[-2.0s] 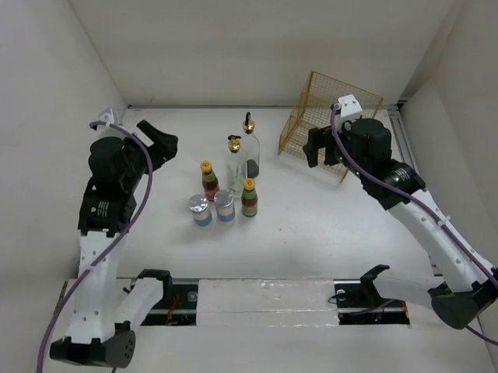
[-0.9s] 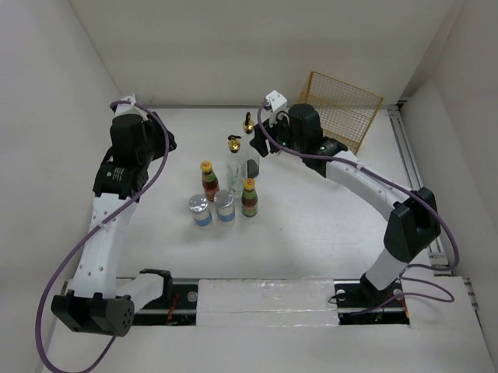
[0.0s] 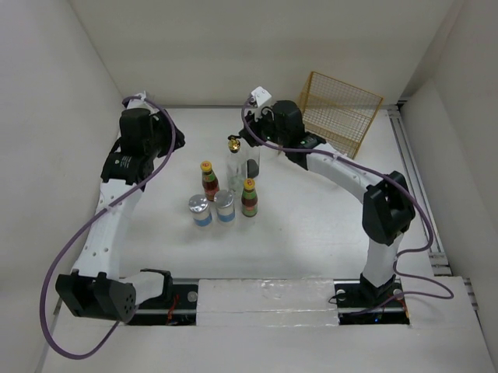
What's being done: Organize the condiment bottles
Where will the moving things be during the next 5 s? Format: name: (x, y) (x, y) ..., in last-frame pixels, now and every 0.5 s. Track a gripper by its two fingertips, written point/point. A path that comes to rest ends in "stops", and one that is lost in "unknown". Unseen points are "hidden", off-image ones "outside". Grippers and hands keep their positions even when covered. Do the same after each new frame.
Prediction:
glass dispenser bottle with dark liquid: (251, 150) (252, 113) (307, 78) (331, 63) (335, 65) (334, 67) (322, 78) (318, 94) stops
robot's left gripper: (169, 140)/(182, 134) (169, 133)/(182, 128) (169, 132)/(182, 127) (171, 132)/(183, 127) (173, 133)/(186, 128) (176, 134)/(189, 130) (177, 135)/(189, 130) (178, 136)/(190, 131) (179, 136)/(191, 131) (180, 118)/(182, 117) (178, 117)/(185, 115)
robot's right gripper: (239, 133)/(246, 127) (241, 84)/(250, 78) (298, 7)/(310, 4) (329, 14)/(341, 13) (341, 17)/(352, 17) (350, 20)/(361, 23) (329, 42)/(339, 45) (322, 69)/(331, 71) (316, 55)/(342, 62) (287, 109)/(292, 107) (234, 166)/(251, 150)

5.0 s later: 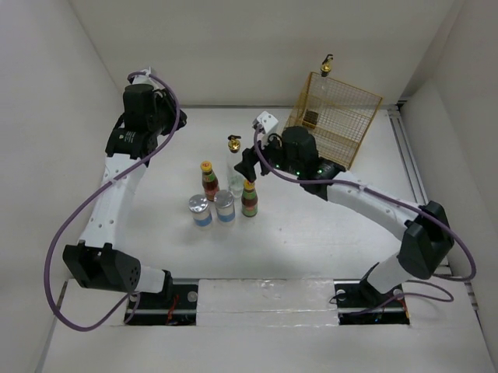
clear glass dispenser bottle: (236, 171) (236, 171) (239, 152) (279, 99) (335, 83) (362, 76) (362, 88) (353, 110) (351, 115) stops
robot's left gripper: (178, 117)/(185, 115) (181, 119)/(187, 116) (184, 126)/(191, 123) (185, 124)/(191, 122) (186, 128)/(192, 125) (186, 132)/(193, 129) (185, 133)/(193, 129) (182, 135)/(198, 128) (182, 134)/(198, 128) (187, 128)/(191, 126) (184, 122)/(193, 118)
robot's right gripper: (234, 166)/(251, 150) (222, 159)/(237, 145) (224, 146)/(232, 139) (274, 66)/(285, 63) (368, 30)/(381, 32) (375, 33)/(387, 35) (366, 61)/(377, 64) (356, 90)/(366, 93) (360, 68)/(387, 76) (276, 144)/(295, 130) (245, 201)/(259, 181)

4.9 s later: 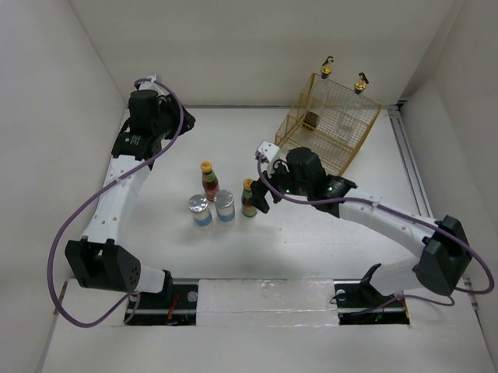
yellow-capped sauce bottle: (249, 199) (250, 196) (265, 164) (295, 105) (310, 102) (310, 120) (310, 126) stops
yellow-capped sauce bottle: (210, 183) (210, 183) (210, 183) (210, 183) (210, 183) (210, 183) (210, 183) (210, 183) (210, 183) (227, 162) (291, 128)
robot's left gripper: (184, 122)/(193, 118) (186, 123)/(195, 119) (188, 124)/(197, 120) (190, 133)/(199, 129) (190, 136)/(199, 132) (191, 136)/(200, 133) (190, 136)/(201, 132) (184, 115)/(191, 112) (178, 107)/(191, 100) (183, 120)/(195, 114) (193, 132)/(205, 125)
robot's right gripper: (246, 201)/(260, 180) (242, 190)/(252, 178) (254, 163)/(262, 156) (296, 71)/(306, 68) (306, 80)/(316, 78) (305, 109)/(314, 107) (304, 94)/(325, 91) (219, 166)/(233, 150) (201, 179)/(212, 164) (206, 165)/(212, 158) (308, 88)/(319, 85)

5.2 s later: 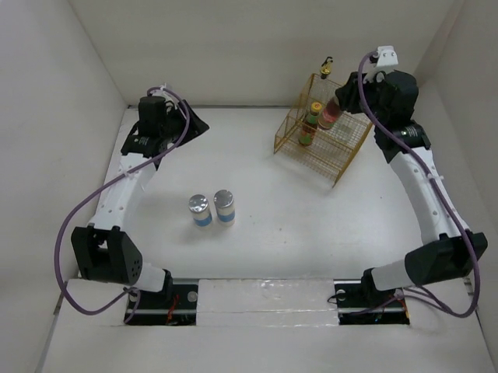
yellow-capped sauce bottle: (334, 110) (349, 117) (344, 132) (339, 142) stops
silver-lidded jar with blue label: (225, 207) (225, 207) (225, 207) (225, 207) (225, 207) (225, 207) (233, 193) (276, 128) (297, 114) (299, 126) (300, 135)
robot's left gripper: (196, 132)/(207, 126) (199, 133)/(210, 128) (199, 134)/(210, 128) (199, 133)/(210, 127) (201, 118)/(204, 116) (193, 116)/(203, 111) (191, 119)/(201, 114) (191, 123)/(202, 117) stops
robot's right gripper: (336, 89)/(348, 88) (353, 97)/(364, 97) (343, 122)/(353, 122) (332, 124)/(355, 124) (275, 142)/(282, 137) (217, 215)/(229, 193) (218, 204)/(227, 189) (274, 113)/(290, 104) (289, 101)/(306, 95) (291, 116)/(307, 109) (291, 130)/(305, 124)

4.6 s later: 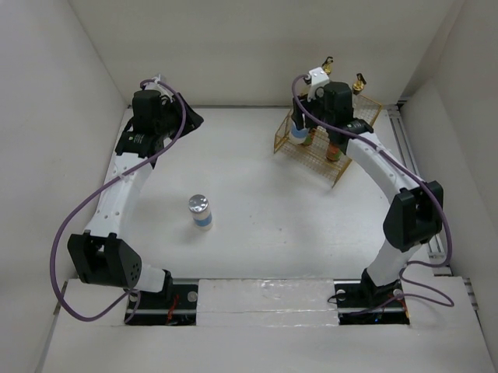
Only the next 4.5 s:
silver-lidded jar with blue label: (300, 128) (300, 137) stops
silver-lidded jar with blue label: (201, 211) (201, 211) (201, 211) (201, 211) (200, 208) (264, 166) (316, 140) (330, 152) stops
robot's left gripper: (191, 124)/(201, 119) (191, 124)/(201, 118) (189, 123)/(204, 116) (175, 111)/(195, 102) (171, 120)/(193, 109) (185, 122)/(207, 113) (231, 135)/(255, 131) (230, 144)/(255, 141) (231, 144)/(257, 140) (229, 128)/(256, 124)
robot's right gripper: (293, 116)/(308, 109) (290, 131)/(305, 125) (279, 129)/(301, 118) (209, 217)/(218, 193) (191, 209)/(197, 194) (235, 169)/(246, 154) (312, 131)/(329, 125) (321, 137)/(337, 132) (316, 150)/(340, 144) (312, 145)/(339, 135)

